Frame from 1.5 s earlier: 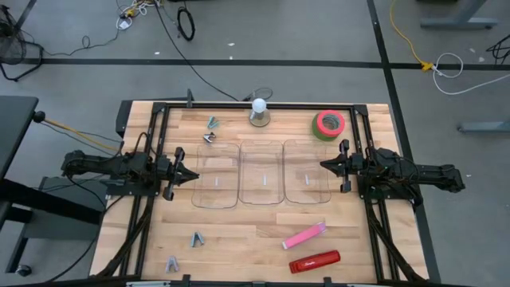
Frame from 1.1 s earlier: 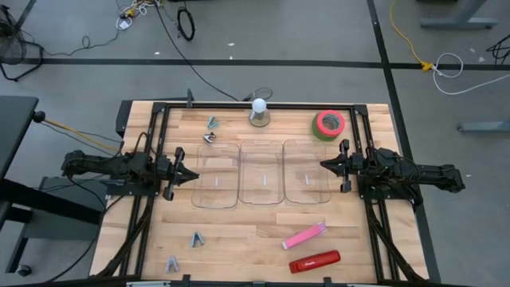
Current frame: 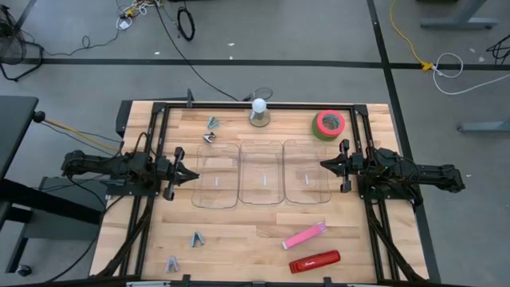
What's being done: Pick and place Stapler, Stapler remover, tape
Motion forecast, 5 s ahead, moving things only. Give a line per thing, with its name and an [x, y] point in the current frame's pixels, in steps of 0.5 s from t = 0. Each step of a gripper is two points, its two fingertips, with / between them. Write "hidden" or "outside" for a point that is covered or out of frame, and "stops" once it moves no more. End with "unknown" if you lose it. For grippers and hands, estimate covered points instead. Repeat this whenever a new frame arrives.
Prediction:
robot's left gripper: [198, 176]/[198, 177] [194, 171]/[194, 172] [182, 160]/[182, 162] [173, 148]/[173, 150] [182, 140]/[181, 142] [194, 135]/[193, 137] [201, 140]/[201, 142] [210, 153]/[209, 154] [212, 141]/[212, 142] [204, 115]/[205, 117] [206, 108]/[207, 109]

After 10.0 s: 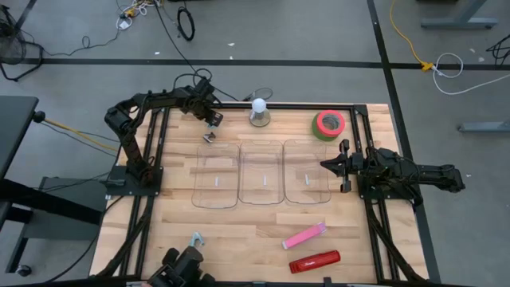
teal staple remover: [212, 123] [212, 123] [213, 123] [215, 121] [218, 120] [222, 123] [228, 143] [228, 156] [224, 165] [222, 171] [222, 171]
robot's left gripper: [210, 117]/[214, 119] [211, 118]/[213, 118] [212, 118]/[212, 118] [212, 114]/[212, 114] [215, 112]/[215, 112] [221, 117]/[221, 117] [230, 138]/[230, 138] [230, 154]/[230, 154] [223, 163]/[223, 163] stops

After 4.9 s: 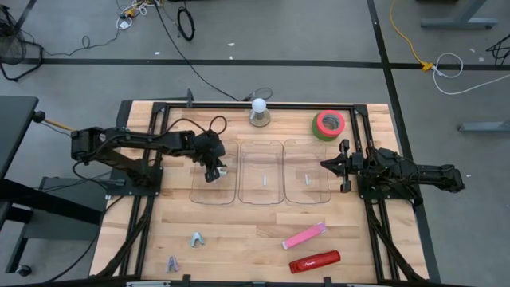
robot's left gripper: [223, 165]/[223, 165] [224, 166]/[224, 169] [230, 158]/[230, 164] [219, 126]/[221, 132] [187, 135]/[190, 140] [178, 158]/[179, 161] [186, 168]/[186, 168] [194, 172]/[194, 173] [195, 174]/[195, 174] [189, 162]/[189, 163] [191, 137]/[192, 138]

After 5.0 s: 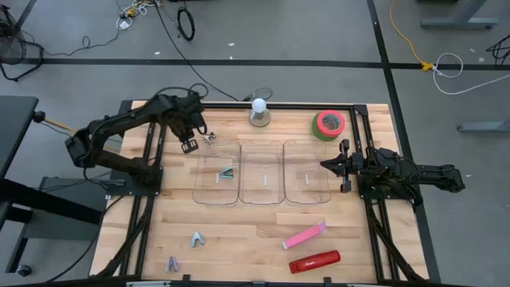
robot's left gripper: [191, 137]/[192, 138] [198, 118]/[198, 118] [208, 115]/[209, 116] [208, 114]/[210, 122] [209, 118]/[210, 127] [206, 118]/[207, 126] [207, 127]/[205, 135] [208, 129]/[206, 137] [213, 121]/[212, 128] [214, 127]/[213, 133] [215, 129]/[213, 135]

